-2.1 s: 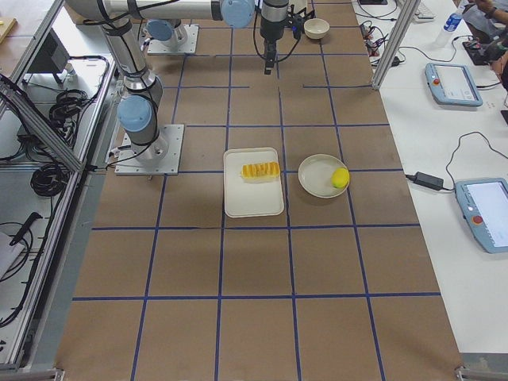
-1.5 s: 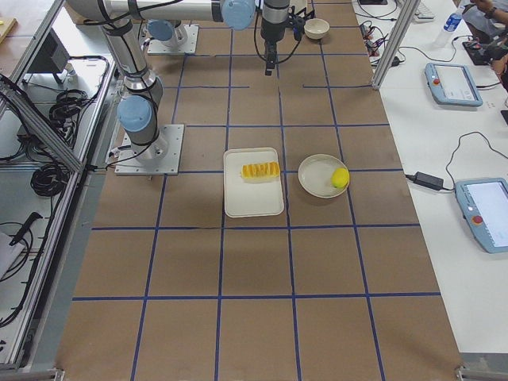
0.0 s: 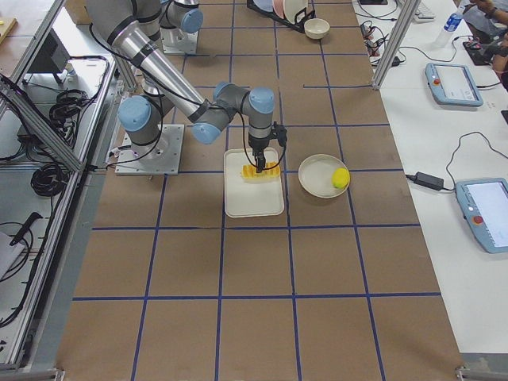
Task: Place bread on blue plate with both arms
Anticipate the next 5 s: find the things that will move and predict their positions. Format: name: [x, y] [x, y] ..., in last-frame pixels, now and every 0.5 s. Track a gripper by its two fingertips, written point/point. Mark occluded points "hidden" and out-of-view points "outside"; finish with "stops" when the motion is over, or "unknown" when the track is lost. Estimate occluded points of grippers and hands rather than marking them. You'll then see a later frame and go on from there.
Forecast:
yellow ridged bread: [260, 170] [261, 169] [261, 168] [262, 167] [258, 144] [258, 114] [258, 82] [265, 75] [271, 68] stops
blue plate: [264, 2] [264, 2] [264, 2] [264, 2] [264, 2] hidden hidden hidden hidden hidden [264, 29]
left gripper: [260, 173]/[260, 167] [261, 172]/[261, 166] [262, 170]/[262, 165] [263, 169]/[263, 164] [258, 148]/[258, 143] [258, 118]/[258, 112] [258, 86]/[258, 81] [264, 78]/[264, 73] [271, 71]/[271, 66] stops

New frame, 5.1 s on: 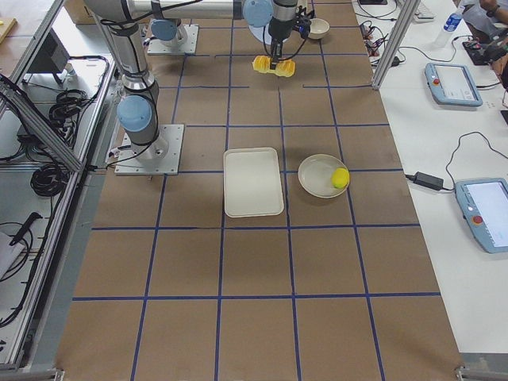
yellow ridged bread: [274, 66] [273, 68] [272, 71] [274, 73] [276, 75] [279, 74] [284, 71] [289, 67] [288, 75] [287, 79] [286, 82]
blue plate: [264, 29] [275, 52] [286, 73] [285, 77] [284, 81] stops
left gripper: [273, 69]/[273, 64] [272, 72]/[272, 67] [272, 74]/[272, 69] [273, 76]/[273, 71] [275, 79]/[275, 74] [278, 77]/[278, 72] [283, 74]/[283, 69] [288, 70]/[288, 65] [286, 76]/[286, 72] [288, 76]/[288, 71] [291, 74]/[291, 69]
right gripper: [267, 16]/[267, 13] [278, 38]/[278, 35] [288, 58]/[288, 55] [286, 54]/[286, 50] [283, 49]/[283, 45] [282, 47]/[282, 43] stops

